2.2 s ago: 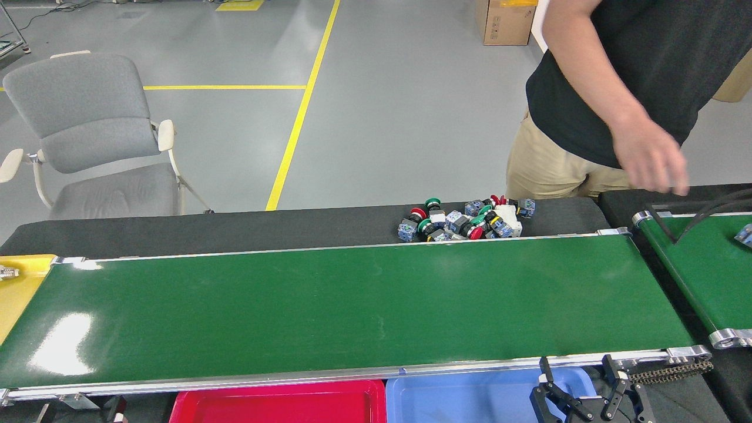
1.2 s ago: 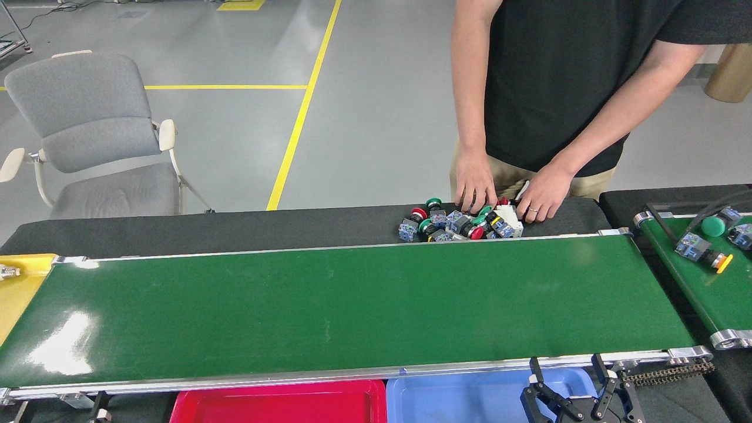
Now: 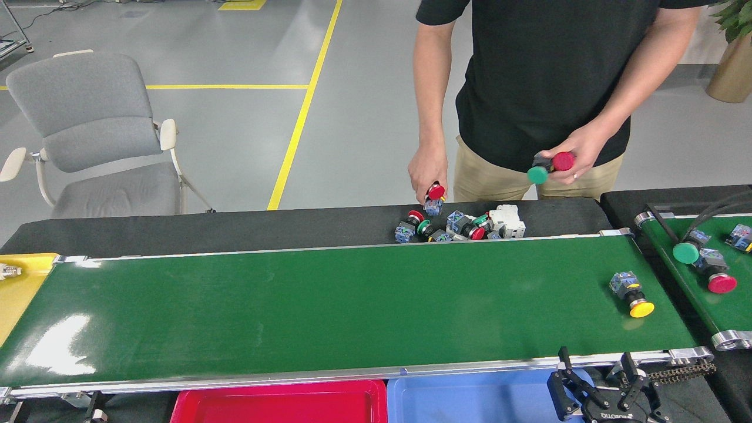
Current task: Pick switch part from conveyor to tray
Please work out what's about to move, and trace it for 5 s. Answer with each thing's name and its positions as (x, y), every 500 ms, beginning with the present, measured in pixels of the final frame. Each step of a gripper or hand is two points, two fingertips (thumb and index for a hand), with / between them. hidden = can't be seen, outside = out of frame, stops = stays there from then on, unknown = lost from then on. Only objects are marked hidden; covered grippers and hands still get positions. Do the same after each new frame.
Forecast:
yellow push-button switch: (631, 294) (609, 297) (586, 300) (559, 299) (431, 338) hidden hidden hidden hidden hidden hidden
red push-button switch: (713, 270) (675, 288) (620, 288) (599, 290) (575, 291) (551, 293) (526, 294) (500, 294) (476, 296) (443, 313) hidden
green push-button switch: (691, 244) (680, 254) (641, 279) (621, 282) (597, 283) (575, 285) (549, 286) (523, 285) (499, 282) (473, 282) (446, 282)
red push-button switch: (745, 240) (727, 247) (714, 258) (690, 280) (643, 301) (618, 304) (592, 305) (565, 305) (539, 306) (512, 307) (484, 307)
red push-button switch: (562, 160) (731, 156) hidden hidden (713, 265) (679, 272) (652, 282) (626, 293) (601, 295) (575, 295) (548, 294)
green push-button switch: (541, 168) (743, 156) hidden hidden (736, 247) (725, 254) (688, 254) (646, 253) (613, 251) (590, 253) (564, 253)
green push-button switch: (432, 202) (618, 156) (711, 166) hidden hidden (745, 241) (731, 249) (714, 258) (688, 271) (652, 293) (625, 292)
red push-button switch: (435, 192) (598, 159) (690, 170) hidden hidden hidden hidden (740, 248) (729, 262) (705, 282) (669, 300)
red push-button switch: (465, 226) (469, 226) (471, 226) (475, 227) (475, 227) (482, 229) (606, 214) (741, 197) hidden hidden (737, 259)
green push-button switch: (484, 227) (490, 227) (493, 227) (497, 228) (497, 228) (502, 230) (617, 205) (743, 177) hidden hidden hidden
white circuit breaker: (506, 220) (510, 222) (513, 223) (516, 223) (516, 223) (548, 207) hidden hidden hidden hidden hidden
red push-button switch: (409, 226) (411, 227) (414, 227) (417, 227) (417, 227) (421, 228) (422, 228) (422, 228) (423, 228) (424, 229) (491, 228)
green push-button switch: (435, 233) (437, 233) (440, 233) (443, 233) (443, 233) (447, 234) (448, 234) (448, 234) (450, 234) (450, 234) (511, 232)
white circuit breaker: (458, 234) (462, 235) (464, 235) (468, 235) (468, 235) (472, 234) (475, 232) (477, 230) (479, 230) (480, 231) (536, 228)
hand on the left: (444, 190)/(425, 202) (620, 145)/(606, 177) (727, 189)/(728, 221) (660, 201)/(648, 218) (502, 165)/(484, 173) (509, 221)/(482, 230) (626, 201)/(603, 227) (751, 169)/(735, 212) (743, 188)/(738, 205) (524, 204)/(493, 214) (544, 226)/(506, 242)
hand on the right: (539, 155)/(550, 176) (720, 147)/(709, 166) outside outside (589, 170)/(586, 192) (561, 190)/(561, 220) outside outside outside outside (646, 172)/(657, 190)
robot's left gripper: (29, 404)/(98, 396) (36, 403)/(104, 396) (44, 403)/(110, 396) (51, 400)/(117, 394) (50, 399)/(115, 393) (52, 398)/(117, 393) (51, 408)/(116, 402) (72, 389)/(134, 389) stops
robot's right gripper: (623, 357)/(565, 351) (637, 348)/(580, 341) (620, 315)/(567, 308) (564, 301)/(563, 300) (435, 326)/(428, 331) (365, 362)/(327, 405) (597, 367)/(541, 359) (528, 302)/(477, 301) (481, 298)/(477, 298) (400, 353)/(358, 385) (437, 355)/(392, 380)

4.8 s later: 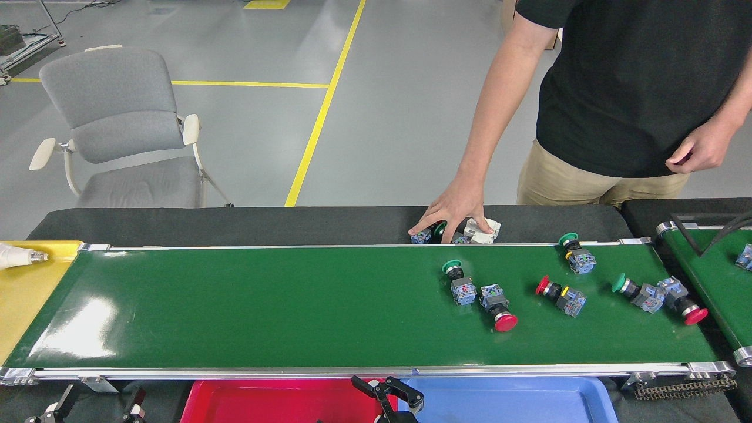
green push-button switch: (459, 282) (428, 282) (412, 283) (386, 283) (359, 283) (329, 284) (299, 285) (278, 284) (268, 283) (330, 374) hidden
red push-button switch: (497, 307) (466, 307) (449, 308) (429, 304) (334, 371) (319, 421) (317, 420) (317, 420) (319, 419) hidden hidden
red push-button switch: (560, 295) (529, 294) (513, 297) (486, 297) (458, 297) (428, 296) (396, 296) (374, 296) (356, 295) (345, 292) (316, 292)
green push-button switch: (577, 254) (547, 252) (534, 255) (509, 255) (483, 255) (454, 254) (425, 253) (405, 254) (391, 253) (387, 253) (361, 253)
green push-button switch: (638, 293) (606, 290) (592, 295) (565, 295) (537, 295) (505, 293) (474, 292) (452, 292) (434, 293) (422, 288) (359, 344)
red push-button switch: (681, 300) (651, 300) (636, 304) (608, 305) (580, 304) (547, 302) (515, 300) (492, 302) (466, 300) (444, 297) (385, 349)
red push-button switch: (748, 260) (722, 258) (723, 278) (677, 309) (647, 309) (615, 306) (582, 303) (560, 305) (542, 308) (531, 314) (501, 313)
green push-button switch: hidden (739, 235) (735, 248) (716, 264) (671, 265) (639, 263) (606, 261) (585, 264) (570, 267) (563, 274) (534, 273)
white circuit breaker: hidden hidden hidden (747, 274) (729, 280) (696, 283) (651, 290) (630, 293) (615, 298) (606, 307) (577, 306)
red push-button switch: (424, 230) (582, 226) (587, 235) hidden hidden hidden (720, 248) (707, 257) (677, 262) (670, 276) (641, 276)
green push-button switch: (450, 234) (595, 229) (610, 234) (747, 206) hidden hidden (746, 237) (734, 244) (726, 260) (717, 281) (683, 295)
white circuit breaker: (481, 231) (612, 224) (632, 207) hidden hidden hidden hidden (750, 249) (748, 264) (749, 287) (726, 295)
hand on the left: (490, 231)/(445, 243) (617, 220)/(588, 240) (620, 226)/(602, 242) (751, 194)/(740, 218) (744, 188)/(735, 206) (645, 191)/(634, 199) (656, 202)/(642, 211) (664, 204)/(648, 213) (674, 208)/(660, 218) (699, 219)/(684, 229) (695, 218)/(681, 228)
hand on the right: (669, 161)/(672, 169) (616, 187)/(637, 219) (624, 187)/(629, 222) outside outside outside (719, 194)/(732, 201) outside outside outside outside
robot's left gripper: (77, 388)/(138, 389) (76, 391)/(137, 393) (78, 387)/(139, 389) (78, 386)/(139, 388) (78, 386)/(139, 388) (201, 335)/(253, 348) (257, 304)/(304, 316) (259, 291)/(305, 301) (269, 283)/(276, 284) (309, 352)/(345, 384) (202, 357)/(252, 371)
robot's right gripper: (362, 379)/outside (559, 365)/(505, 363) (484, 300)/(444, 303) (434, 300)/(433, 300) (360, 354)/(312, 391) (466, 350)/(412, 363) (563, 326)/(507, 324) (519, 312)/(471, 322) (474, 289)/(430, 302) (430, 292)/(429, 293) (391, 317)/(390, 318)

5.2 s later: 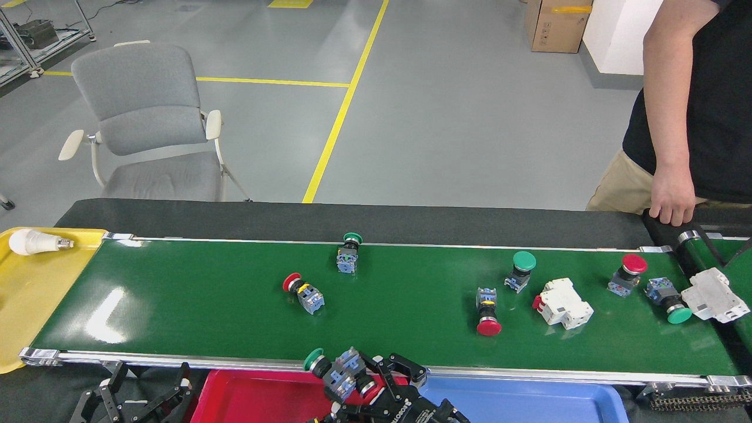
red push-button switch: (303, 293) (261, 299) (220, 305) (196, 299) (197, 292) (250, 349) (283, 410) (280, 422) hidden hidden (273, 422)
green push-button switch: (349, 253) (308, 256) (268, 261) (246, 261) (234, 258) (230, 251) (208, 250) (172, 256) (146, 257) (125, 256) (119, 249)
green push-button switch: (329, 371) (368, 421) (358, 421) (360, 420) (369, 419) (380, 418) (381, 419) (374, 421) (372, 421) (373, 420) (380, 419)
red push-button switch: (358, 375) (338, 400) (327, 403) (328, 402) (338, 400) (351, 399) (351, 399) (344, 401) (342, 402) (343, 401) (351, 400)
red push-button switch: (488, 311) (445, 308) (405, 307) (378, 308) (360, 308) (350, 307) (324, 307) (288, 310) (259, 310) (234, 309) (239, 322)
green push-button switch: (521, 271) (477, 267) (436, 264) (411, 266) (396, 266) (388, 267) (364, 268) (329, 270) (302, 270) (277, 270) (264, 266)
white circuit breaker: (563, 304) (519, 297) (477, 293) (452, 294) (434, 296) (431, 298) (461, 326) (526, 384) (553, 410) (555, 409) (563, 412)
red push-button switch: (627, 275) (581, 265) (538, 259) (513, 260) (499, 264) (491, 269) (468, 270) (432, 269) (404, 269) (379, 269) (364, 267)
green push-button switch: (667, 300) (621, 288) (576, 280) (552, 283) (537, 288) (530, 295) (506, 295) (471, 293) (443, 293) (418, 292) (401, 291)
white circuit breaker: (714, 296) (670, 292) (624, 282) (600, 285) (585, 291) (579, 301) (555, 302) (519, 298) (489, 297) (463, 297) (447, 298)
hand on the left: (691, 216)/(677, 226) (663, 204)/(649, 214) (638, 196)/(624, 205) (641, 197)/(627, 207) (657, 203)/(643, 213) (685, 214)/(670, 223) (687, 214)/(672, 224) (673, 209)/(657, 218) (670, 207)/(655, 217) (671, 208)/(656, 217) (685, 214)/(670, 223)
robot's left gripper: (130, 366)/(188, 367) (205, 334)/(257, 343) (205, 319)/(255, 323) (182, 297)/(222, 295) (189, 291)/(195, 290) (256, 356)/(298, 385) (149, 365)/(204, 375) (127, 370)/(185, 376) (209, 319)/(258, 334) (215, 314)/(261, 324) (226, 303)/(231, 303)
robot's right gripper: (376, 349)/(336, 388) (380, 341)/(338, 380) (536, 344)/(483, 345) (508, 299)/(459, 306) (460, 294)/(415, 311) (435, 295)/(424, 299) (438, 297)/(436, 298) (576, 394)/(527, 416) (582, 375)/(528, 378) (515, 322)/(464, 331) (477, 308)/(430, 318)

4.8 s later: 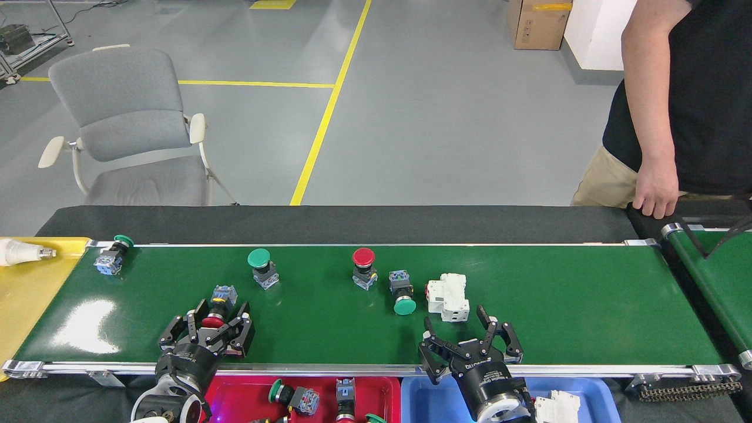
green push-button switch: (294, 398) (314, 391) (311, 390) (291, 398) (288, 401) (271, 408) (271, 408) (271, 408) (282, 404) stops
green push-button switch: (114, 255) (129, 238) (104, 243) (45, 276) (37, 281) (5, 302) (4, 304) (5, 302) (21, 288) (34, 280) (36, 280)
green push-button switch: (375, 419) (391, 418) (388, 419) (372, 421) (369, 421) (351, 422) (351, 422) (351, 422) (363, 422) stops
red push-button switch: (345, 401) (362, 398) (360, 398) (342, 401) (340, 402) (322, 405) (322, 405) (323, 405) (335, 403) stops
red push-button switch: (219, 307) (280, 354) (288, 397) (266, 411) (266, 412) (249, 416) (249, 416) (249, 416) (256, 415) hidden hidden
green push-button switch: (263, 269) (265, 260) (238, 260) (185, 270) (156, 274) (97, 290) (68, 294) (48, 294) (43, 282) (21, 298) (21, 299)
white circuit breaker: (557, 409) (575, 417) (573, 417) (556, 409) (549, 407) (524, 399) (524, 399) (525, 399) (542, 403) (547, 406) (547, 407)
red push-button switch: (364, 268) (364, 265) (336, 264) (286, 269) (257, 271) (203, 283) (175, 287) (153, 288) (144, 282) (126, 276) (105, 275)
green push-button switch: (402, 291) (399, 291) (372, 291) (323, 293) (293, 295) (242, 304) (214, 307) (207, 314) (248, 417) stops
white circuit breaker: (448, 297) (445, 299) (447, 305) (483, 372) (477, 409) (462, 407) (462, 407) (464, 407) (474, 409) stops
hand on the left: (673, 209)/(658, 219) (709, 223)/(694, 233) (707, 222)/(691, 232) (671, 208)/(656, 217) (664, 205)/(649, 214) (627, 193)/(615, 202) (624, 192)/(611, 201) (629, 193)/(616, 202) (639, 180)/(625, 188) (525, 150)/(514, 156) (434, 110)/(427, 118)
hand on the right: outside outside outside outside outside (712, 180)/(721, 197) (708, 179)/(718, 197) (713, 181)/(723, 199) (737, 190)/(746, 201) (641, 166)/(650, 172) (544, 155)/(551, 165)
robot's left gripper: (223, 303)/(238, 304) (277, 345)/(297, 358) (209, 345)/(254, 365) (151, 347)/(204, 353) (228, 327)/(276, 343) (223, 324)/(272, 334) (201, 303)/(244, 305) (211, 311)/(217, 311) (224, 390)/(269, 413) (103, 385)/(161, 388) (93, 386)/(152, 386)
robot's right gripper: (477, 310)/(429, 321) (470, 301)/(426, 308) (437, 288)/(436, 288) (500, 361)/(458, 394) (553, 347)/(503, 357) (590, 360)/(537, 361) (590, 362)/(537, 363) (591, 365)/(537, 366) (591, 373)/(537, 374) (590, 371)/(536, 373) (606, 354)/(551, 353)

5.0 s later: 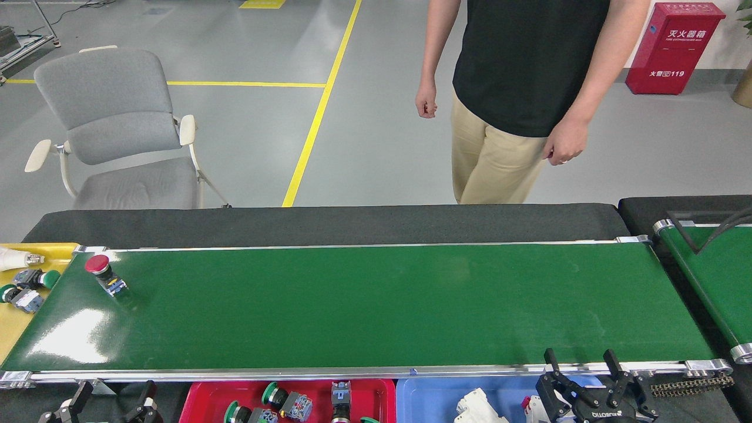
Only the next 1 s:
green push-button switch: (287, 402) (276, 407) (272, 408)
green push-button switch: (36, 280) (17, 292) (6, 299)
green push-button switch: (21, 298) (7, 314) (2, 321)
white circuit breaker: (548, 407) (536, 405) (531, 404)
red push-button switch: (106, 275) (61, 288) (26, 294)
green push-button switch: (250, 416) (239, 419) (234, 419)
hand on the left: (435, 110)/(428, 118) (320, 115)/(313, 124) (223, 160)/(216, 172)
hand on the right: (545, 155)/(552, 165) (400, 184)/(402, 198) (347, 196)/(353, 208)

